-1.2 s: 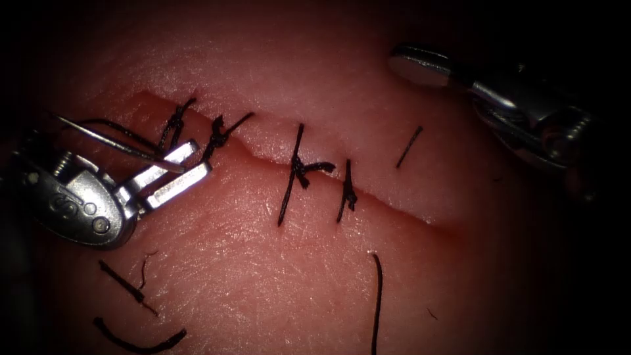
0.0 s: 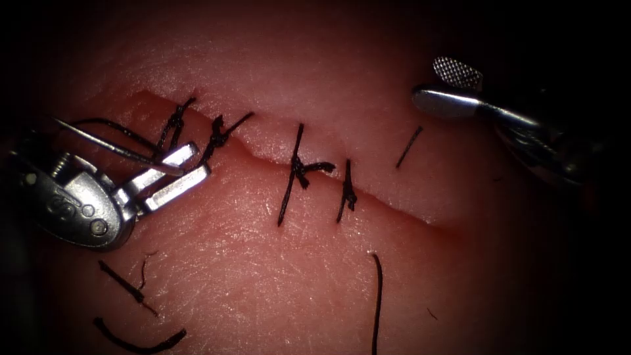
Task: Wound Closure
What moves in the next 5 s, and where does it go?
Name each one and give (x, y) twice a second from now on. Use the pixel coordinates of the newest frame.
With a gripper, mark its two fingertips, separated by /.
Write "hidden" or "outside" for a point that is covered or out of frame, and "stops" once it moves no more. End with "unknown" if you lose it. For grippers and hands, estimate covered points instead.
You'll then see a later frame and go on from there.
curved suture needle: (116, 149) (112, 153) (107, 157) (102, 158) (97, 159) (97, 159) (106, 159) (108, 159) (109, 159) (125, 147) (167, 110)
left gripper: (194, 147)/(208, 169) (189, 150)/(203, 173) (186, 154)/(199, 177) (181, 155)/(194, 177) (176, 157)/(189, 177) (176, 157)/(189, 177) (183, 155)/(195, 177) (186, 155)/(198, 178) (188, 155)/(200, 179) (199, 150)/(210, 173) (221, 130)/(227, 152)
right gripper: (412, 96)/(434, 63) (402, 128)/(423, 94) (390, 151)/(412, 114) (396, 148)/(409, 125) (402, 145)/(406, 136) (413, 106)/(417, 97) (425, 85)/(429, 75) (427, 83)/(431, 73) (429, 86)/(436, 61) (437, 72)/(449, 27) (451, 39)/(463, 0)

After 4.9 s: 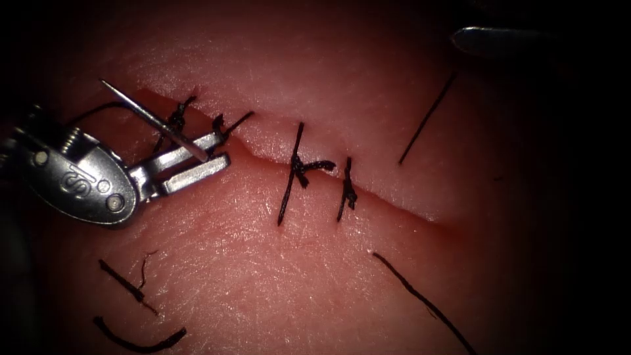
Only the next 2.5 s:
curved suture needle: (155, 120) (216, 71) (252, 45) (252, 55) (266, 77) (248, 98)
left gripper: (221, 138)/(228, 160) (224, 99)/(224, 122) (216, 76)/(211, 97) (193, 77)/(183, 95) (206, 90)/(195, 106) (220, 59)/(170, 118)
right gripper: (452, 38)/(463, 0) (451, 43)/(462, 0) (447, 52)/(460, 4) (440, 67)/(456, 13) (443, 72)/(459, 16) (443, 78)/(459, 21)

